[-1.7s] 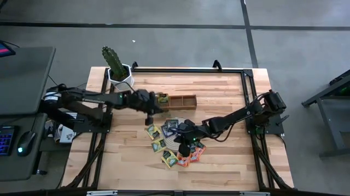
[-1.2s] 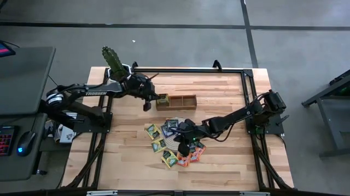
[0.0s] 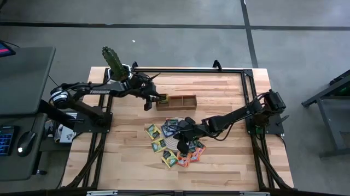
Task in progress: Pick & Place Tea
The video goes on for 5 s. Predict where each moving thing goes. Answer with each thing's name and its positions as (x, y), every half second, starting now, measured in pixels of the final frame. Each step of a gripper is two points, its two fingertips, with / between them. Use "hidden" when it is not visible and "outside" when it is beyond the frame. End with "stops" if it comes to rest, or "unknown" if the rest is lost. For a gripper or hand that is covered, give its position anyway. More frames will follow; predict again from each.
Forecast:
robot's left gripper: (161, 96)/(161, 100) (152, 103)/(152, 103) (148, 120)/(148, 120) (148, 125)/(148, 125) (151, 134)/(151, 134) (153, 146)/(153, 146) (156, 150)/(156, 150) (161, 154)/(161, 154) (161, 152)/(161, 152) (161, 152)/(161, 156) (161, 151)/(161, 156)
robot's right gripper: (173, 137)/(173, 137) (173, 135)/(173, 135) (166, 132)/(166, 132) (164, 139)/(164, 139) (164, 149)/(164, 149) (171, 157)/(171, 157) (173, 162)/(173, 162) (174, 163)/(174, 163) (177, 163)/(177, 163) (175, 160)/(175, 160) (174, 160)/(174, 160)

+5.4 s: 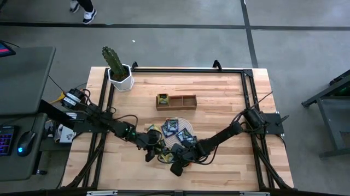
yellow-green tea bag: (168, 157) (167, 156) (167, 156) (165, 155) (165, 155) (164, 154) (163, 154) (163, 141) (161, 115) (161, 100) (160, 100)
robot's left gripper: (162, 149)/(162, 154) (161, 151)/(162, 156) (162, 151)/(162, 156) (161, 152)/(161, 157) (161, 154)/(161, 155) (161, 155)/(161, 155) (162, 155)/(162, 155) (160, 142)/(160, 142) (156, 113)/(156, 113) (156, 97)/(156, 97) (157, 96)/(157, 96)
robot's right gripper: (173, 160)/(173, 160) (173, 159)/(173, 159) (172, 159)/(172, 159) (170, 157)/(170, 157) (170, 157)/(170, 157) (170, 158)/(170, 158) (169, 164)/(169, 164) (180, 162)/(180, 162) (183, 162)/(183, 162) (182, 159)/(182, 159) (182, 158)/(182, 158)

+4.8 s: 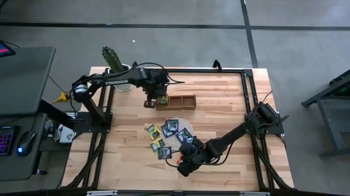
robot's left gripper: (156, 96)/(156, 96) (156, 96)/(156, 96) (154, 96)/(154, 96) (153, 97)/(153, 97) (153, 97)/(152, 98) (152, 96)/(152, 99) (146, 111)/(146, 111) (146, 125)/(146, 125) (148, 127)/(148, 127) (151, 126)/(147, 131) (151, 127)/(145, 133)
robot's right gripper: (182, 158)/(182, 158) (181, 157)/(181, 157) (181, 155)/(181, 155) (180, 154)/(180, 154) (180, 154)/(180, 154) (178, 154)/(178, 154) (171, 147)/(171, 147) (165, 143)/(165, 143) (163, 142)/(163, 142) (165, 148)/(165, 148) (168, 149)/(168, 149)

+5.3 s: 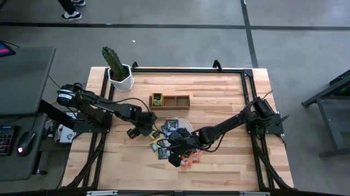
yellow-green tea bag: (153, 131) (154, 132) (155, 133) (156, 133) (157, 134) (157, 134) (158, 133) (160, 128) (163, 121) (164, 113) (163, 109)
robot's left gripper: (152, 128)/(145, 133) (153, 129)/(147, 135) (154, 129)/(147, 135) (157, 127)/(151, 133) (157, 131)/(150, 137) (156, 130)/(150, 136) (154, 131)/(152, 133) (150, 128)/(150, 128) (158, 119)/(158, 120) (161, 112)/(161, 112) (162, 109)/(163, 109)
robot's right gripper: (167, 149)/(167, 149) (168, 149)/(168, 149) (169, 149)/(169, 149) (169, 149)/(169, 149) (170, 150)/(170, 150) (170, 151)/(170, 151) (175, 155)/(175, 155) (175, 155)/(175, 155) (174, 144)/(174, 144) (176, 128)/(176, 128) (163, 125)/(167, 121)

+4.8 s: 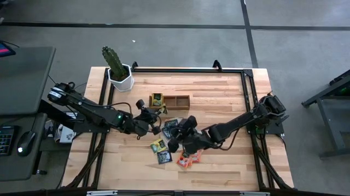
robot's left gripper: (162, 109)/(162, 110) (162, 109)/(163, 109) (163, 108)/(164, 109) (164, 109)/(164, 110) (164, 109)/(164, 110) (164, 109)/(164, 110) (165, 109)/(165, 109) (165, 109)/(165, 110) (168, 110)/(169, 111) stops
robot's right gripper: (167, 127)/(169, 126) (162, 120)/(167, 115) (161, 114)/(165, 111) (163, 112)/(164, 111) (167, 111)/(167, 111) (166, 112)/(166, 112) (163, 113)/(165, 111) (169, 112)/(172, 110) (173, 113)/(176, 110) (169, 114)/(174, 110) (170, 112)/(173, 110)

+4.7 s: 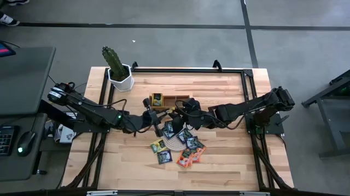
yellow-green tea bag: (169, 111) (169, 112) (169, 118) (173, 124) stops
robot's left gripper: (170, 110)/(170, 111) (170, 110)/(170, 111) (165, 111)/(166, 116) (167, 121)/(165, 127) (171, 121)/(169, 126) (175, 118)/(174, 123) (176, 118)/(175, 124) (176, 121)/(175, 125) (177, 124)/(177, 125) stops
robot's right gripper: (169, 113)/(174, 110) (172, 112)/(172, 112) (174, 117)/(174, 116) (174, 128)/(175, 128) (177, 126)/(177, 126) (176, 125)/(176, 125) (175, 125)/(175, 125) (175, 125)/(175, 124) (175, 124)/(175, 124) (175, 124)/(175, 124) (180, 129)/(180, 123)

